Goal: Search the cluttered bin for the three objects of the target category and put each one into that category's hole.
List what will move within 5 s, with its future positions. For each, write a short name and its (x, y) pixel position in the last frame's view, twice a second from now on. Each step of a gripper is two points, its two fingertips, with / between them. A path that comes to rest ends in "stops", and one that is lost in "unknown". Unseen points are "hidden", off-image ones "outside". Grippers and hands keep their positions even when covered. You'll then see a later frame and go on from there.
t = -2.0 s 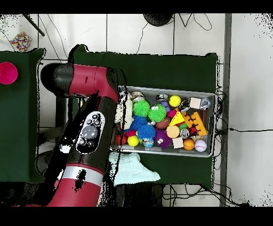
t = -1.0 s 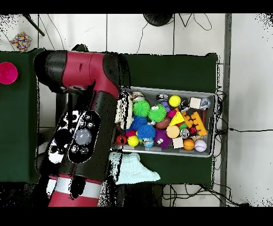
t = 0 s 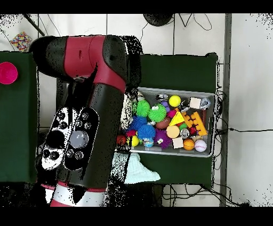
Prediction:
gripper: (117, 75)/(120, 84) (110, 71)/(113, 81) (108, 66)/(111, 74) (111, 74)/(111, 74) (110, 74)/(110, 74) (109, 77)/(109, 77) (112, 79)/(112, 79) (110, 86)/(110, 86) (103, 90)/(103, 90) (98, 92)/(98, 92) (96, 94)/(96, 94)

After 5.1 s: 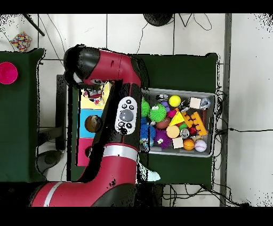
gripper: (96, 94)/(96, 94) (99, 92)/(99, 92) (99, 91)/(99, 91) (100, 91)/(100, 91) (105, 90)/(105, 90) (103, 85)/(103, 85) (95, 81)/(95, 81) (94, 78)/(94, 78) (98, 75)/(98, 75) (101, 80)/(101, 80) (103, 83)/(103, 83)

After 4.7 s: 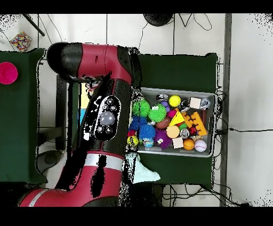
gripper: (101, 80)/(101, 80) (103, 84)/(103, 84) (104, 90)/(104, 90) (104, 96)/(104, 96) (100, 92)/(100, 92) (88, 85)/(88, 85) (71, 89)/(71, 89) (71, 93)/(71, 93) (81, 99)/(81, 99) (89, 101)/(89, 101) (94, 101)/(94, 101)

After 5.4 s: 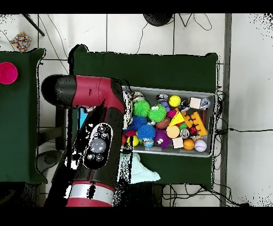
gripper: (97, 103)/(97, 103) (91, 105)/(91, 105) (88, 104)/(88, 104) (88, 98)/(88, 98) (92, 92)/(92, 92) (98, 87)/(98, 87) (100, 84)/(100, 84) (103, 82)/(103, 82) (105, 94)/(105, 94) (105, 101)/(105, 101) (96, 101)/(96, 101)

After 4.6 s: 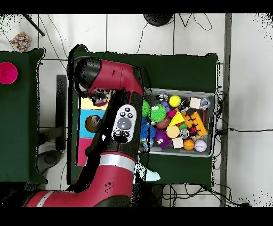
multicolored patterned cloth: hidden (95, 95) (94, 95) (94, 94) hidden hidden hidden hidden hidden (126, 83) hidden
gripper: (103, 102)/(103, 102) (93, 101)/(93, 101) (82, 100)/(82, 100) (90, 90)/(90, 90) (92, 88)/(92, 88) (101, 88)/(101, 88) (107, 91)/(107, 91) (105, 90)/(105, 90) (96, 73)/(96, 73) (99, 54)/(99, 54) (120, 41)/(120, 41)

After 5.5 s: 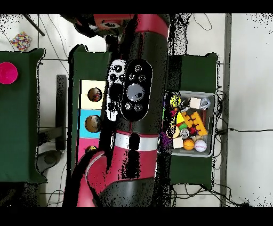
gripper: (132, 34)/(132, 34) (132, 35)/(132, 35) (133, 37)/(133, 37) (128, 40)/(128, 40) (126, 38)/(131, 46) (127, 38)/(132, 46) (130, 39)/(135, 48) (137, 49)/(142, 57) (143, 59)/(146, 68) (140, 57)/(143, 66) (132, 61)/(135, 69)

